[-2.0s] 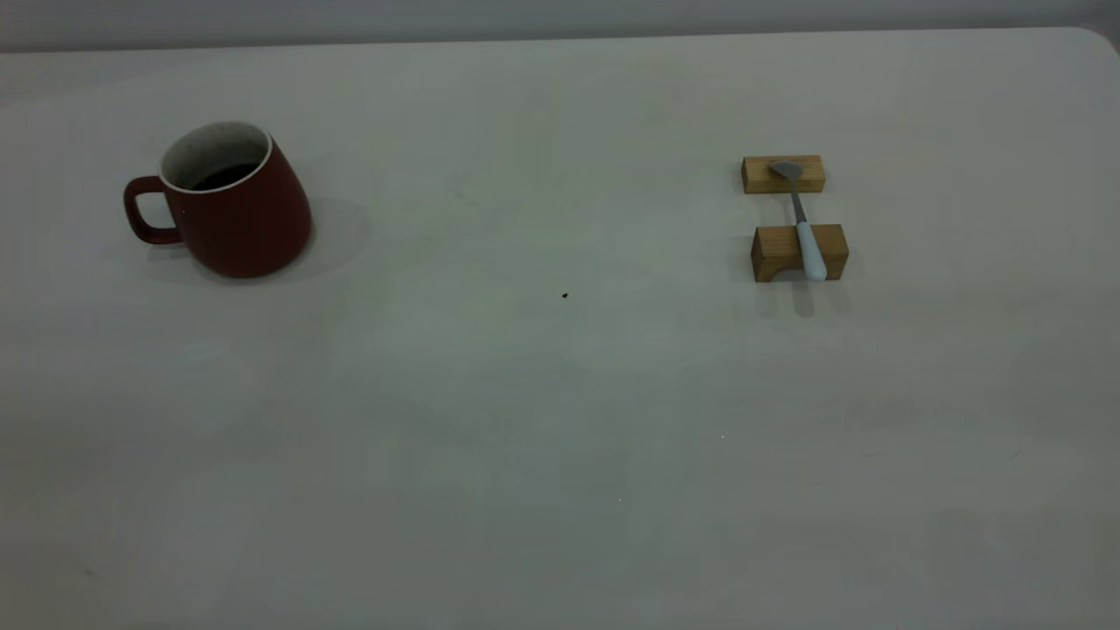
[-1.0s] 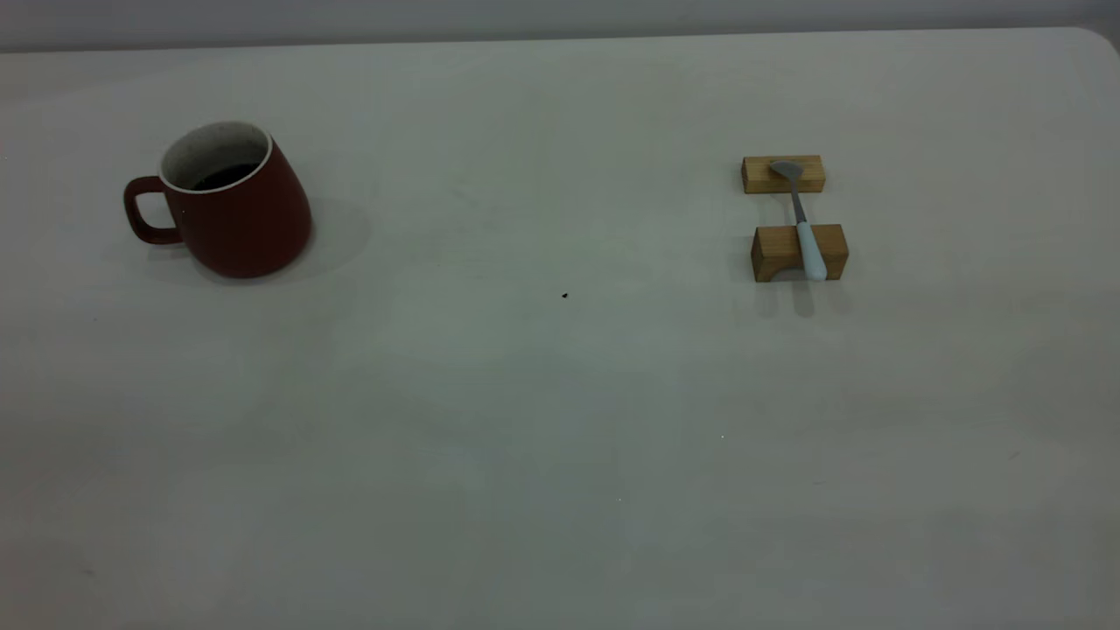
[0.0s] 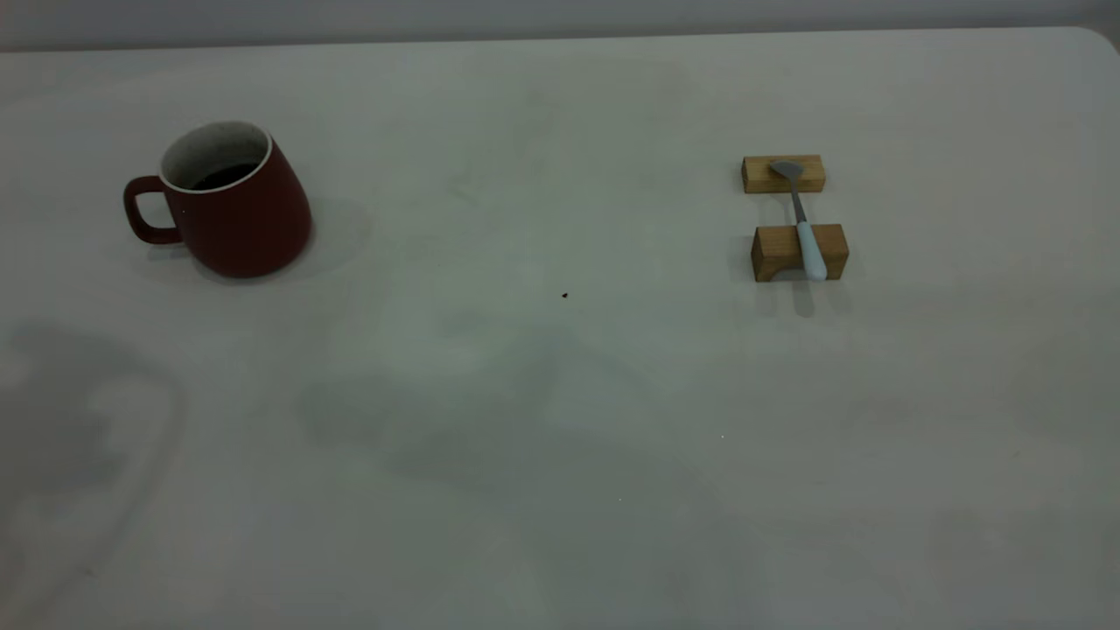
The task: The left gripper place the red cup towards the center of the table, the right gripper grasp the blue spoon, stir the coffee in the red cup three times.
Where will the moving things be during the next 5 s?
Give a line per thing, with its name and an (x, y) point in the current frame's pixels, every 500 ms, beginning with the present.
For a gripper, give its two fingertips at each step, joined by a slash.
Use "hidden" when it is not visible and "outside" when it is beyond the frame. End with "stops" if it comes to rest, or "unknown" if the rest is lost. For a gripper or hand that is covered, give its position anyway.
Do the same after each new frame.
red cup: (227, 200) (227, 200) (227, 200) (233, 198) (282, 199) (375, 209) (429, 219) (473, 227) stops
robot's left gripper: outside outside (52, 127)/(68, 178) (150, 149)/(153, 205) (209, 157)/(207, 214) (349, 170)/(340, 231) (398, 143)/(409, 206) outside outside outside outside

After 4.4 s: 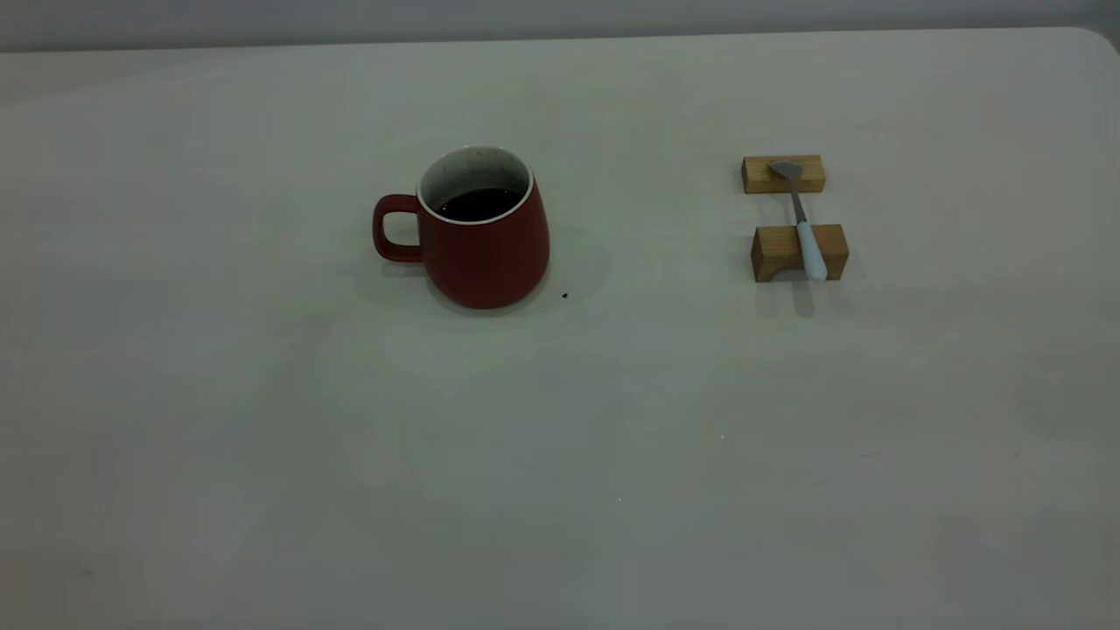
robot's right gripper: outside outside outside outside outside outside (989, 150)/(1082, 146) (836, 255)/(908, 243) (797, 260)/(866, 246) (783, 270)/(847, 258) (795, 263)/(833, 255)

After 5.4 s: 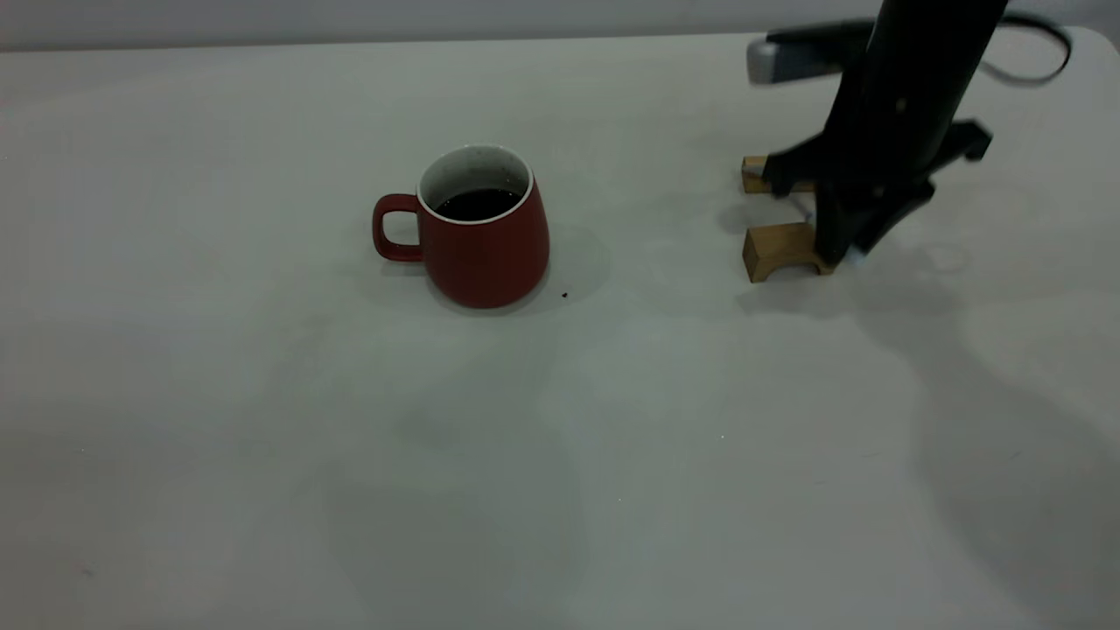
blue-handled spoon: (821, 208) hidden (465, 7) (420, 25) (454, 90) (465, 134) (491, 151) (493, 161) (483, 170) (492, 178) (487, 183)
robot's right gripper: (829, 251)/(846, 246) outside outside outside (433, 17)/(430, 31) (449, 95)/(447, 110) (482, 87)/(481, 102) (431, 76)/(430, 93) (458, 109)/(456, 123) (462, 108)/(462, 125) (437, 110)/(438, 128)

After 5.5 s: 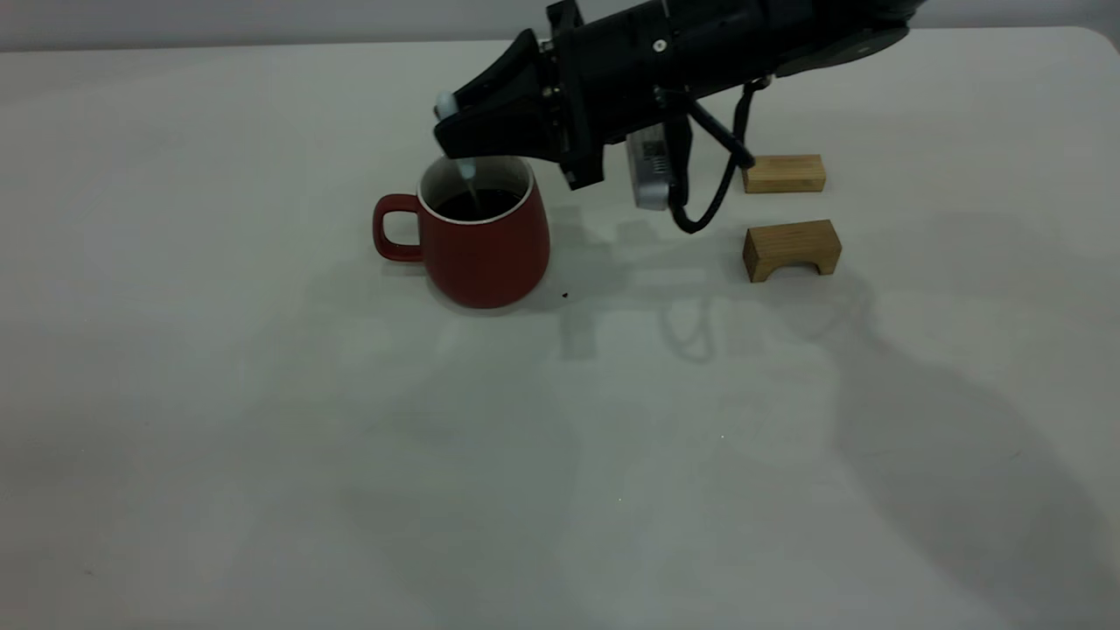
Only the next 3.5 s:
blue-handled spoon: (471, 184) (472, 182) (464, 183) (454, 184) (443, 185) stops
robot's right gripper: (448, 123)/(448, 137) (447, 123)/(446, 138) (458, 127)/(468, 186) outside/(608, 11) outside outside outside outside

